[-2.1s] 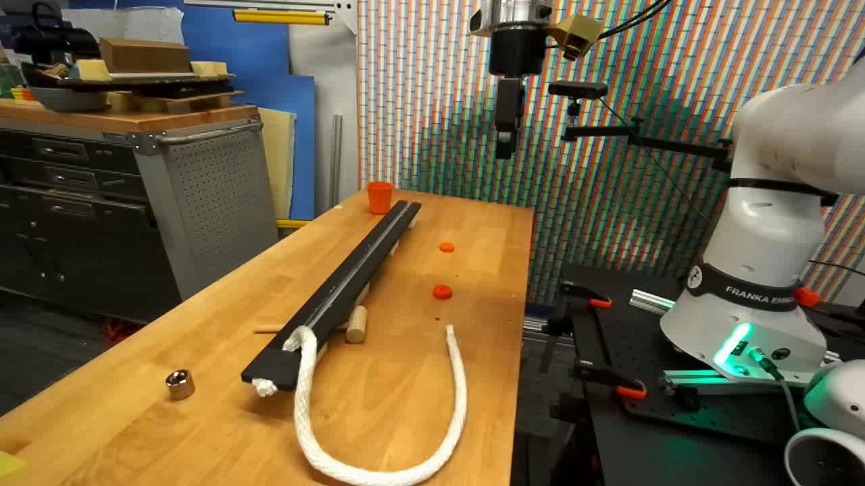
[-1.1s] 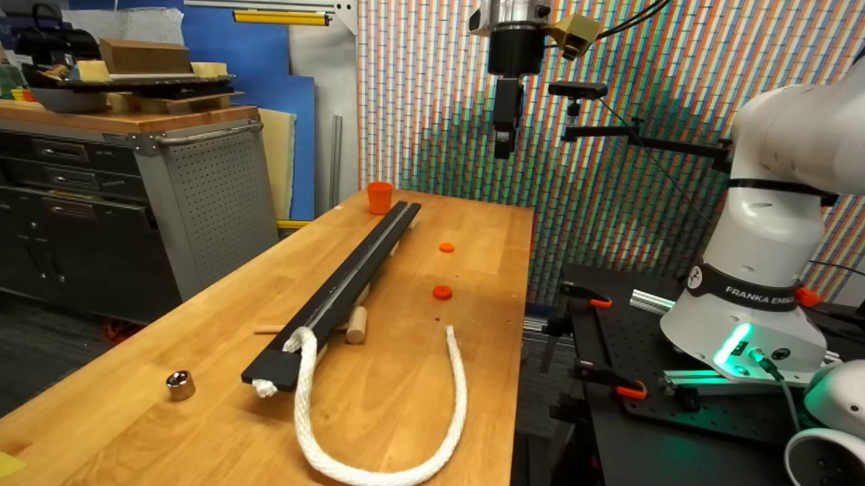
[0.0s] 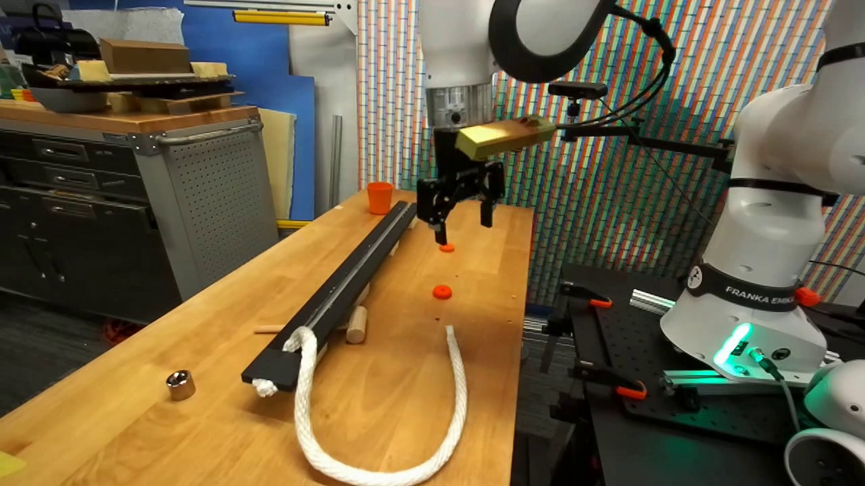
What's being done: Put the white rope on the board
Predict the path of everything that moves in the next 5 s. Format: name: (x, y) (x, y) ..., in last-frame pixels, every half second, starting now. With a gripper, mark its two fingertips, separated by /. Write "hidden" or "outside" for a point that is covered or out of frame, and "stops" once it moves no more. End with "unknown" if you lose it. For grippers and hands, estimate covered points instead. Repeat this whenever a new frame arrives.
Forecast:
white rope: (373, 416) (373, 416) (373, 416) (373, 416) (373, 416) (373, 416) (373, 416) (372, 415) (370, 400) (368, 384) (371, 348)
gripper: (484, 226)/(443, 243) (469, 275)/(421, 291) (465, 304)/(413, 319) (460, 313)/(411, 327) (465, 321)/(416, 335) (471, 332)/(420, 345) (471, 346)/(425, 355) (457, 357)/(442, 360) (452, 354)/(444, 356) (429, 310)/(421, 311) (416, 250)/(409, 249)

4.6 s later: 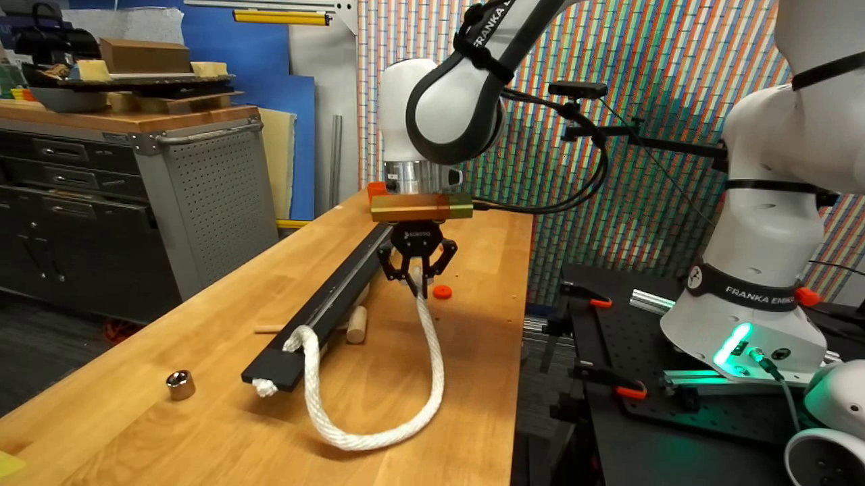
white rope: (368, 381) (372, 340) (369, 306) (363, 279) (357, 262) (355, 269) (354, 276) (352, 279) (351, 283) stops
gripper: (425, 299)/(417, 299) (416, 238)/(409, 238) (420, 198)/(414, 197) (433, 167)/(427, 166) (437, 146)/(432, 146) (422, 163)/(416, 163) (408, 185)/(402, 185) (409, 194)/(404, 193) (413, 200)/(408, 199) stops

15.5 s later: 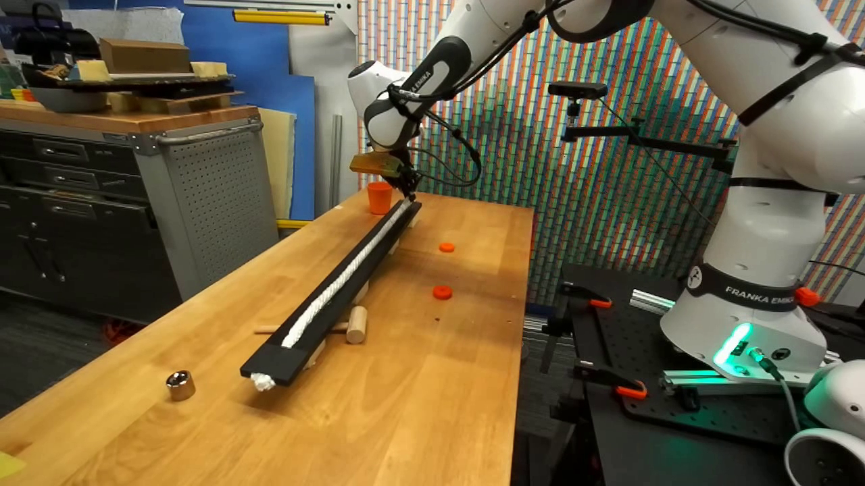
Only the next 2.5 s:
gripper: (413, 199)/(410, 198) (412, 201)/(409, 201) (411, 201)/(408, 201) (419, 198)/(402, 197) (402, 187)/(372, 185) (375, 169)/(336, 171)

